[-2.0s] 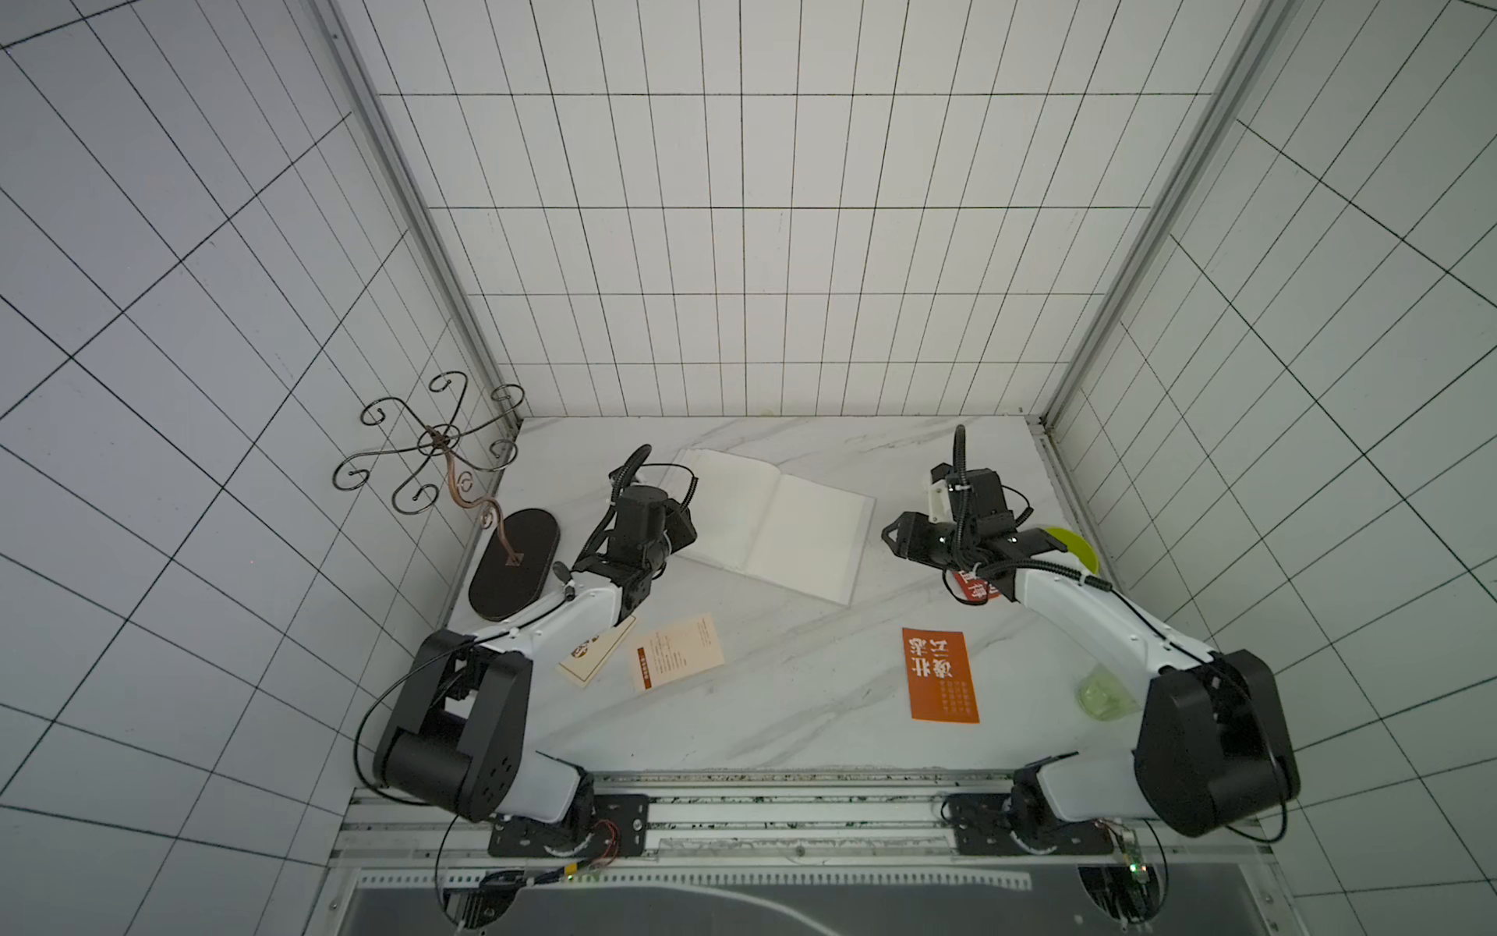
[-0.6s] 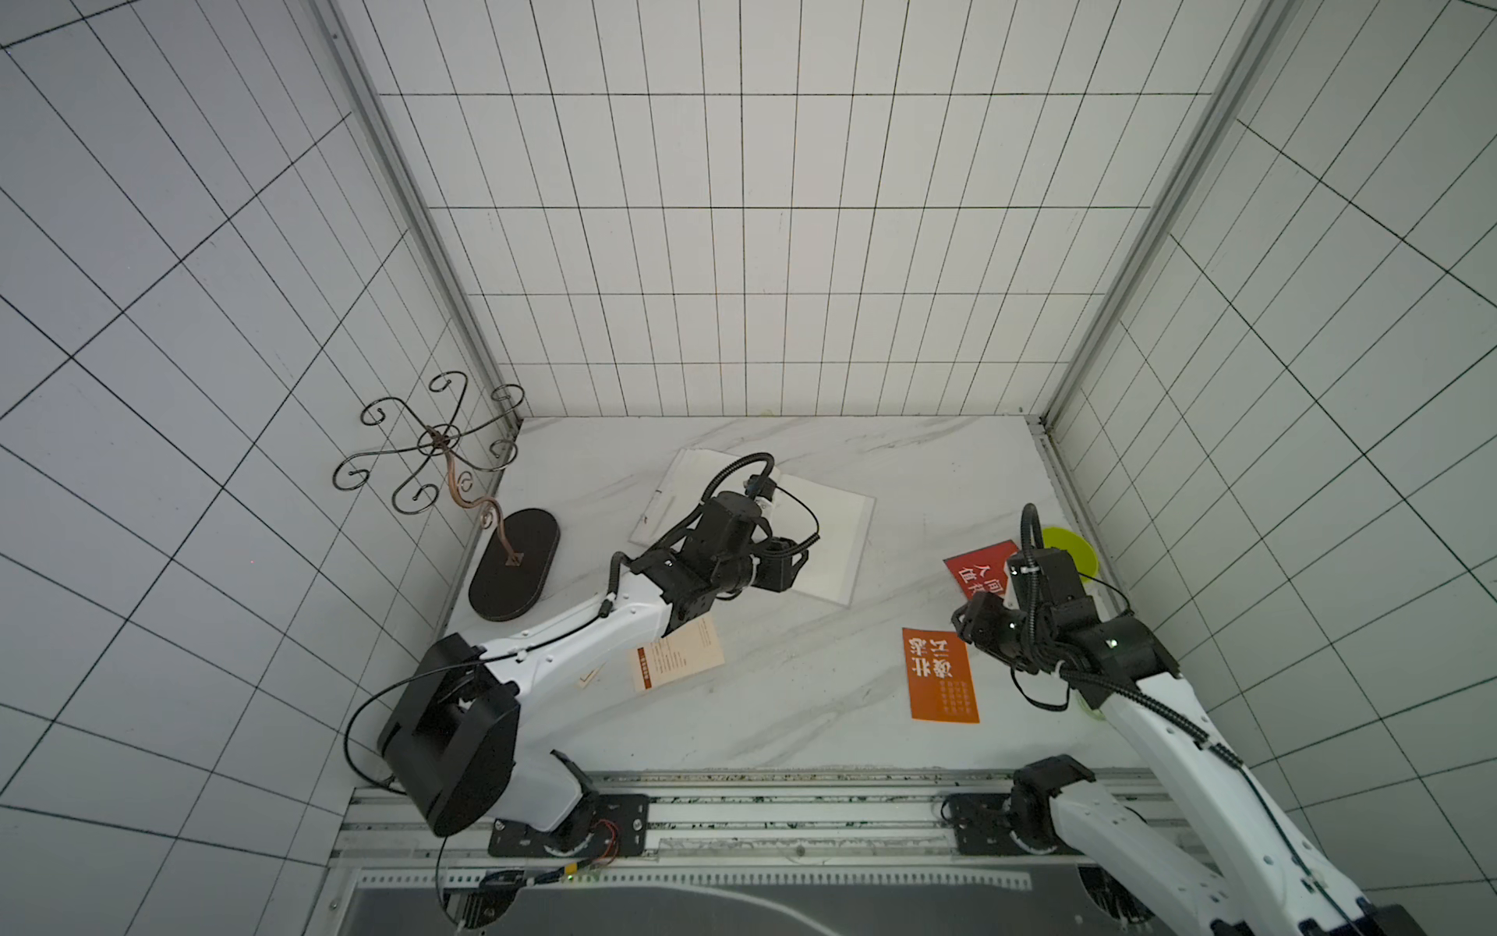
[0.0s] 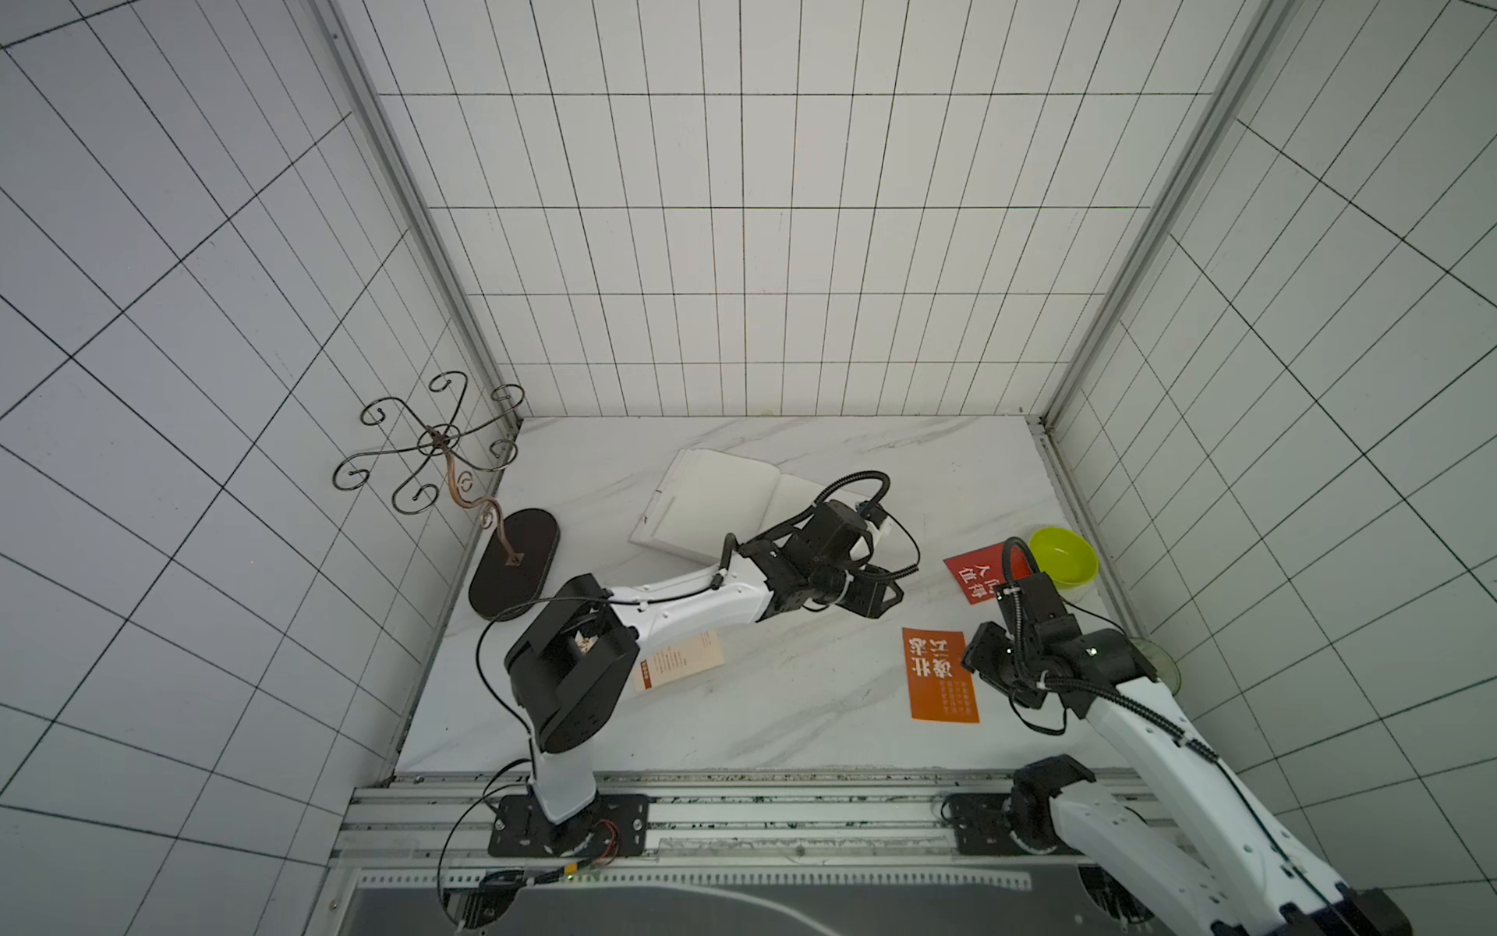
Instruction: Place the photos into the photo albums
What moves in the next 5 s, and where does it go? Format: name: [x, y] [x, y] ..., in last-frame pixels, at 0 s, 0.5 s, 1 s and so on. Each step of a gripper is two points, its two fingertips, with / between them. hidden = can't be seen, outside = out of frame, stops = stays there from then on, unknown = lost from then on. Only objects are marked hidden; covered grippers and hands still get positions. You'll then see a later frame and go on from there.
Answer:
robot's left gripper: [879, 588]/[902, 597] [913, 624]/[934, 632] stops
robot's right gripper: [966, 655]/[996, 675] [954, 668]/[983, 691] [946, 674]/[974, 698] [954, 677]/[982, 701] [956, 669]/[983, 693] [941, 665]/[962, 685] [953, 666]/[979, 690] [954, 672]/[981, 696] [944, 667]/[963, 684] [948, 666]/[973, 690] [934, 667]/[944, 679]

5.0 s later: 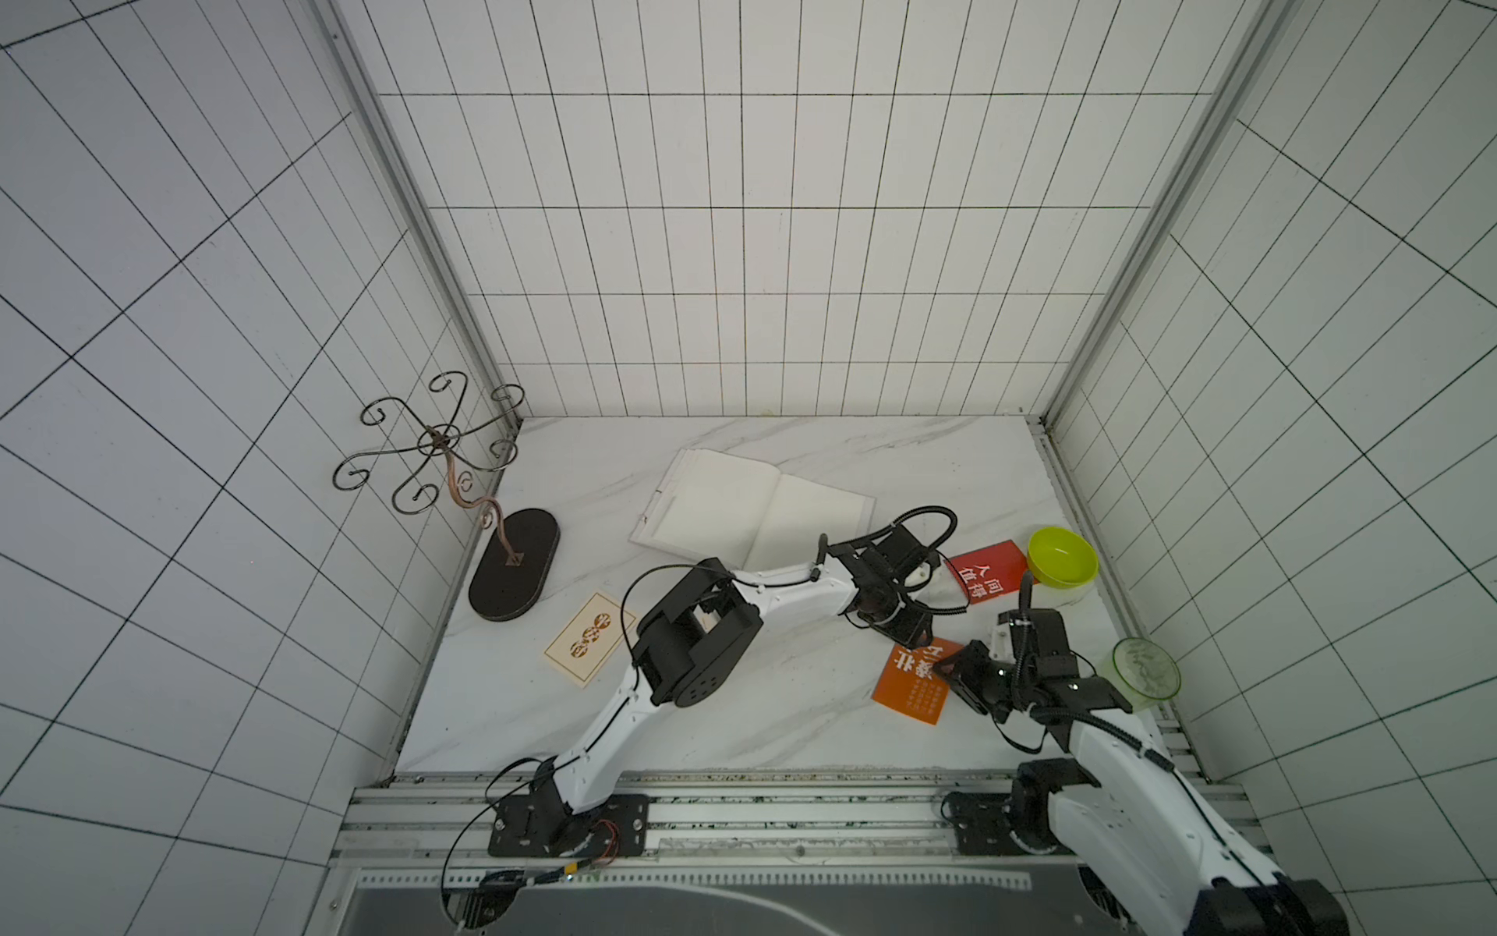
orange card with white characters: [919, 676] [910, 669] [911, 614] [916, 520] [900, 451] [872, 430] [862, 427] [854, 424] [856, 418] [841, 417] [817, 430]
robot's left gripper: [910, 631]/[930, 642] [897, 621]/[917, 631] [844, 486]/[864, 488] [815, 450]/[833, 457] [812, 449]/[824, 460] [819, 461]/[822, 470] [813, 464]/[813, 475] [806, 466]/[808, 476] stops
robot's right gripper: [933, 668]/[943, 678] [924, 667]/[924, 668] [927, 623]/[928, 623] [938, 512]/[938, 512] [915, 450]/[915, 450] [883, 437]/[883, 437] [886, 431]/[886, 431] [867, 437]/[867, 437] [866, 431]/[866, 431] [878, 420]/[878, 420] [836, 436]/[836, 436]

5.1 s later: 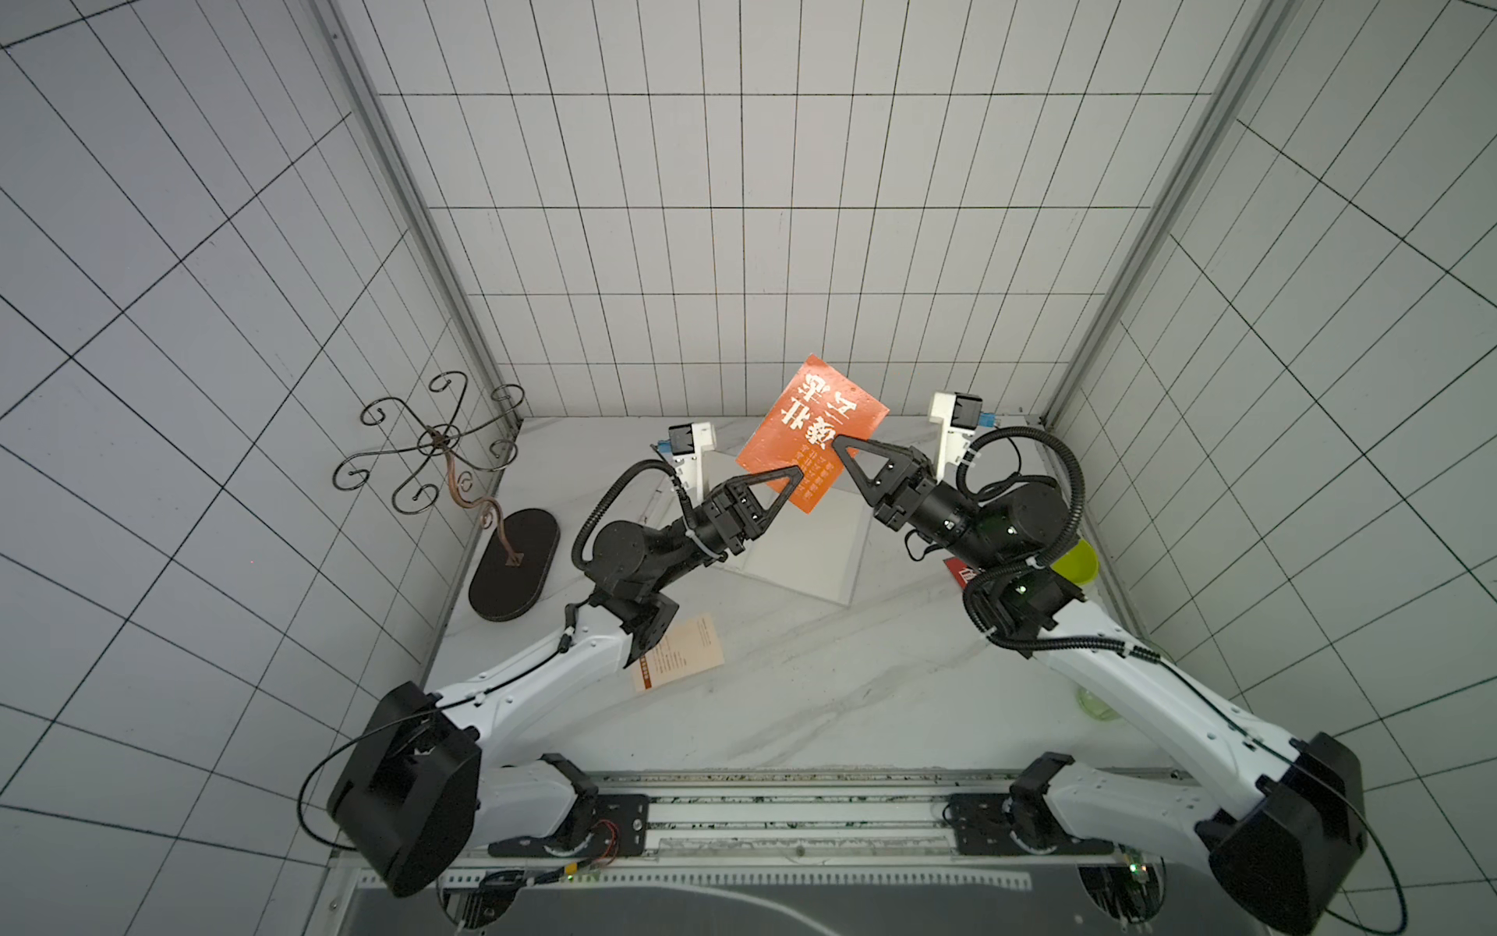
orange card with white characters: [812, 433] [781, 454] [790, 524] [824, 511] [869, 456] [915, 401] [925, 392] [895, 403] [885, 409] [853, 425] [822, 442]
robot's left gripper: [796, 467]/[796, 467] [750, 456]/[750, 457] [757, 533]/[758, 535] [760, 560]/[760, 561] [760, 558]/[760, 559] [718, 469]/[753, 515] [685, 449]/[728, 466] [691, 447]/[729, 457] [703, 465]/[737, 472] [704, 484]/[735, 485] [705, 504]/[732, 500]
robot's right gripper: [835, 439]/[835, 438] [878, 485]/[906, 435] [854, 520]/[880, 472] [835, 543]/[839, 517] [835, 539]/[835, 538] [931, 435]/[932, 434] [951, 415]/[952, 415] [916, 424]/[917, 424] [912, 426]/[913, 426] [869, 443]/[870, 443] [845, 450]/[845, 450]

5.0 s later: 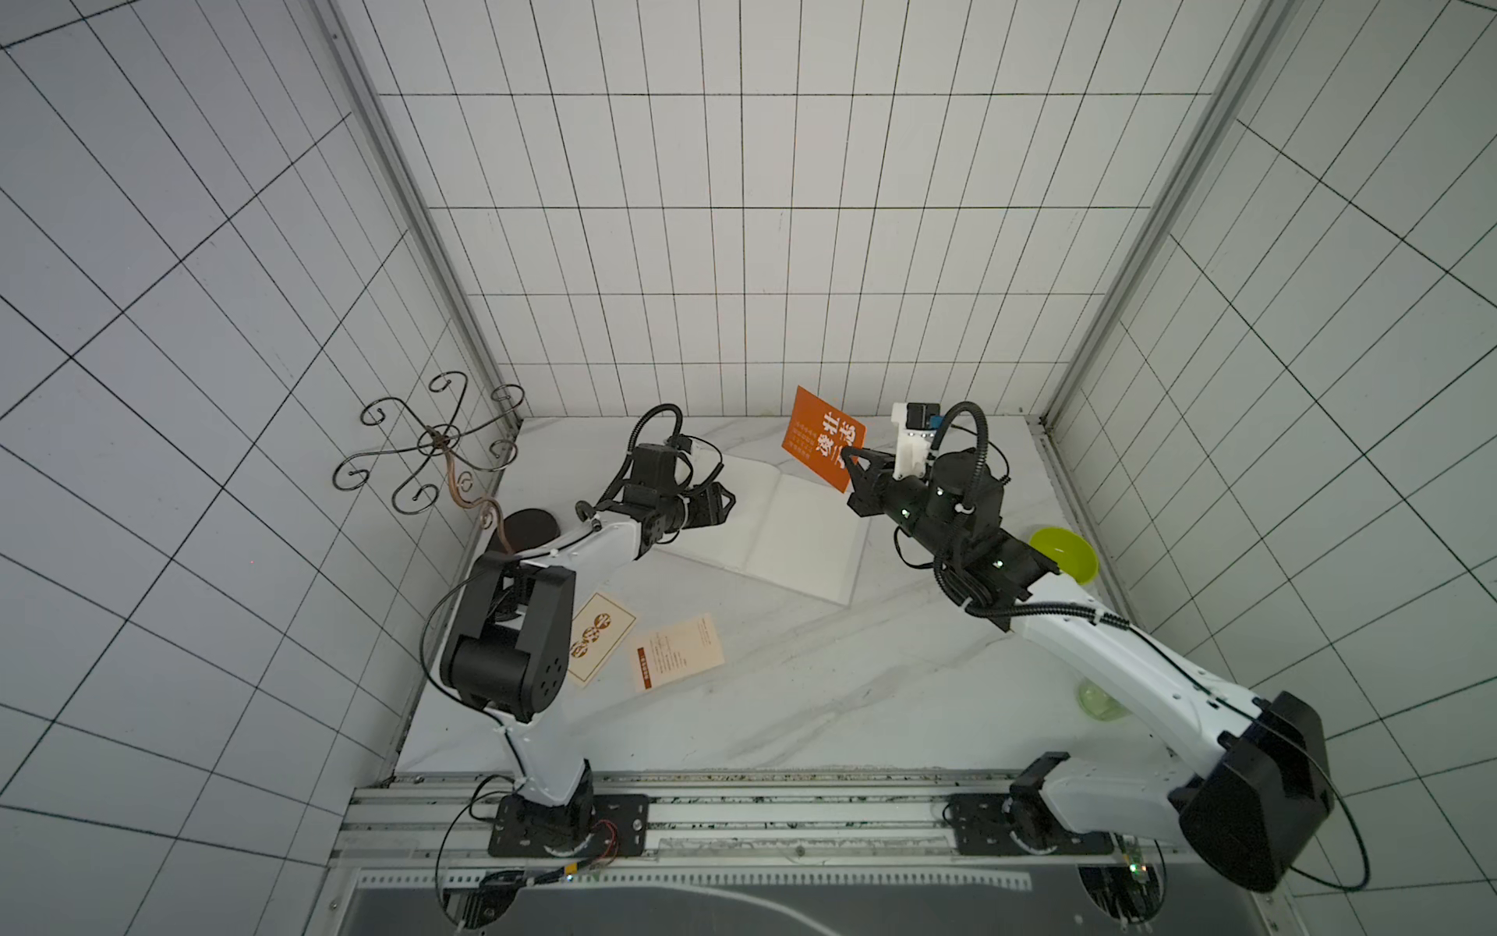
orange card with white characters: [823, 440] [810, 468] [798, 505] [794, 527] [792, 543] [791, 551] [790, 556] [788, 559] stops
robot's left gripper: [705, 504]/[733, 499] [679, 524]/[704, 513] [674, 519]/[697, 505] [677, 519]/[698, 503] [674, 521]/[692, 503] [668, 523]/[684, 504] stops
robot's right gripper: [847, 449]/[847, 449] [830, 473]/[831, 473] [821, 507]/[822, 507] [815, 531]/[816, 531] [813, 546]/[814, 547] [813, 557]/[813, 558] [817, 562]/[817, 563] [814, 569]/[814, 569] [810, 570]/[811, 571] stops

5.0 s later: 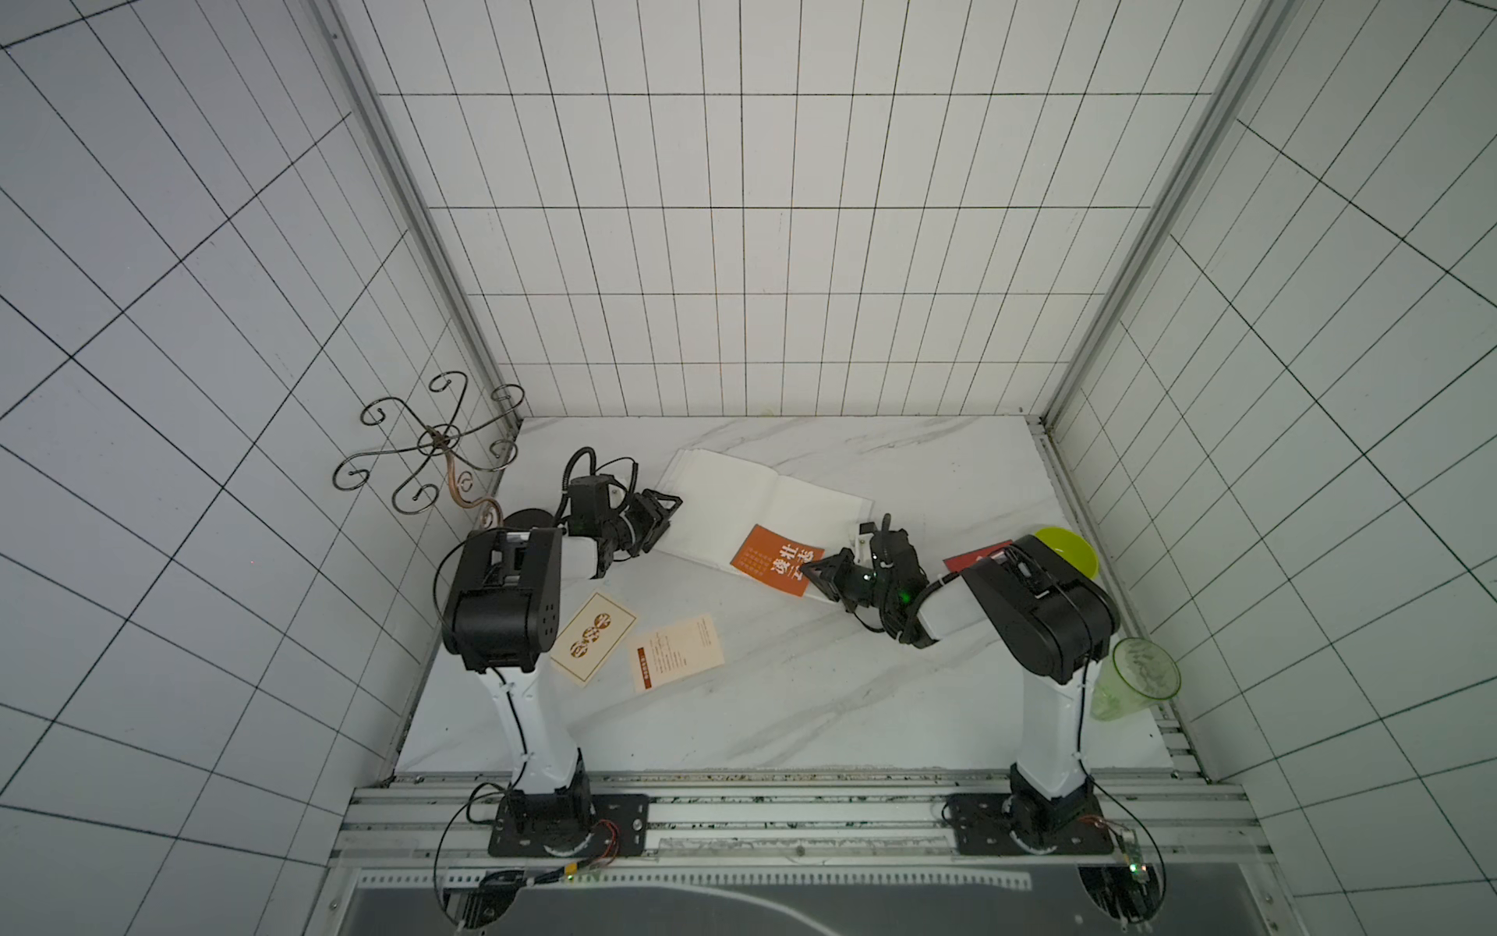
orange card with white characters: [777, 559] [770, 555] [753, 547] stops
robot's left gripper: [667, 525]/[680, 504] [667, 525]/[679, 504] [666, 525]/[679, 504] [649, 521]/[669, 501] [623, 506]/[649, 489] [625, 522]/[652, 506] [636, 519]/[659, 500] [637, 521]/[660, 502] [646, 535]/[667, 515] [660, 542]/[682, 523] [661, 544]/[682, 524]
robot's right gripper: [802, 568]/[802, 568] [796, 563]/[796, 563] [777, 550]/[777, 550] [768, 544]/[770, 547] [783, 526]/[792, 538] [785, 532]/[793, 543] [776, 543]/[787, 556] stops

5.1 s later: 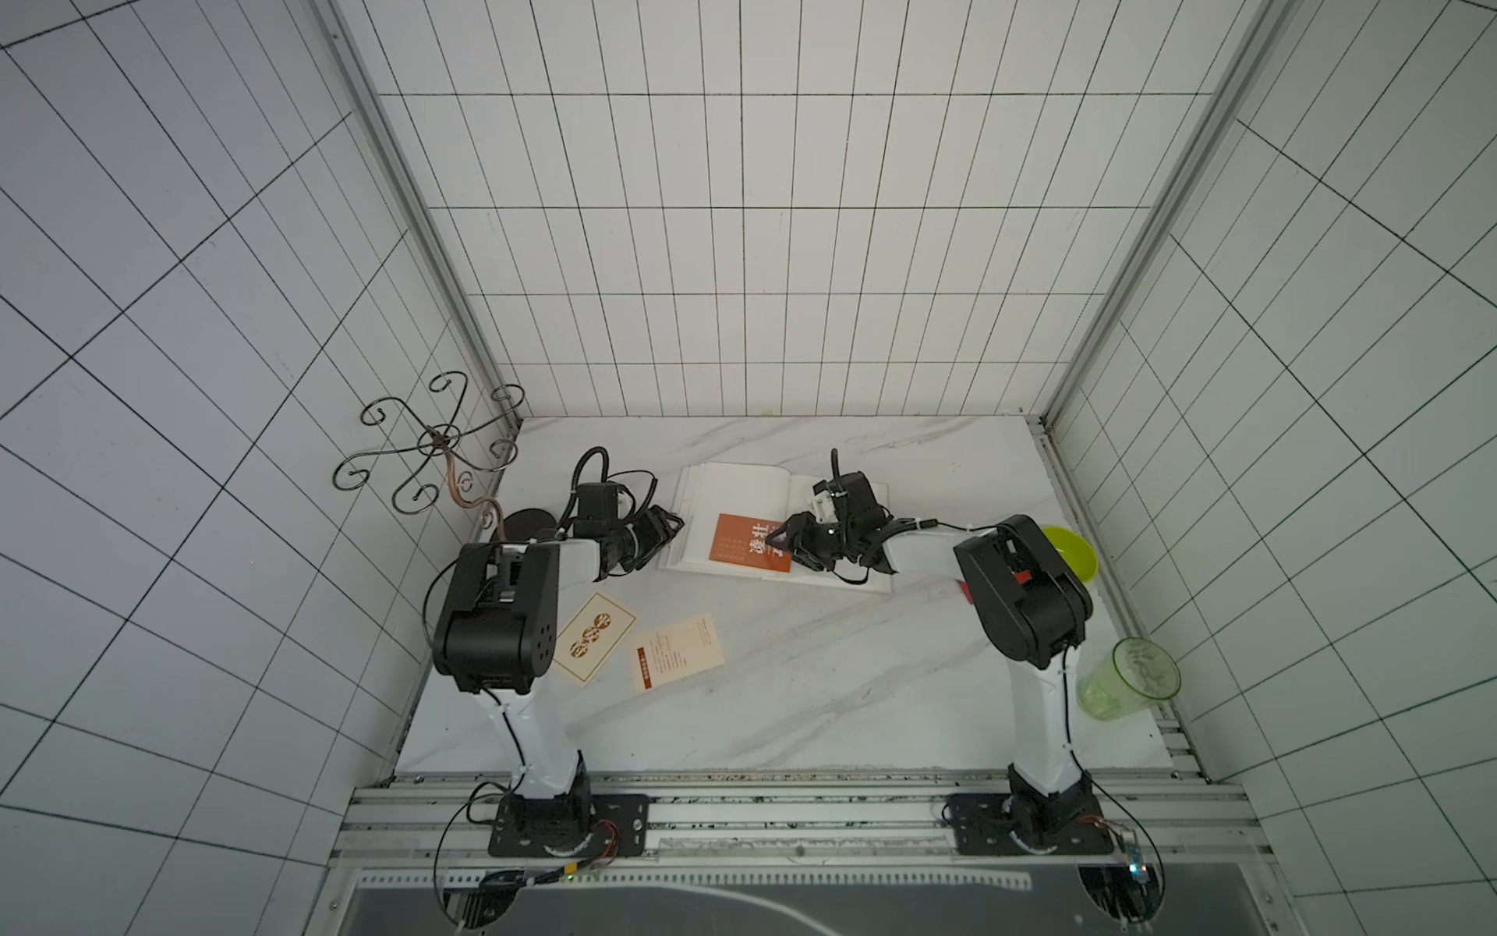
robot's left gripper: [663, 545]/[683, 525] [668, 549]/[686, 528] [668, 550]/[686, 529] [668, 550]/[686, 529] [668, 550]/[686, 529] [668, 550]/[685, 529] [646, 550]/[667, 528] [635, 585]/[661, 564] [641, 668]/[672, 643] [637, 692]/[669, 667] [639, 679]/[671, 655]
robot's right gripper: [765, 541]/[780, 552] [775, 544]/[794, 554] [776, 545]/[794, 554] [765, 542]/[781, 551] [760, 535]/[773, 545] [761, 533]/[776, 545] [782, 505]/[799, 515] [764, 529]/[781, 535] [723, 589]/[740, 588] [717, 613]/[735, 612] [710, 610]/[727, 609]

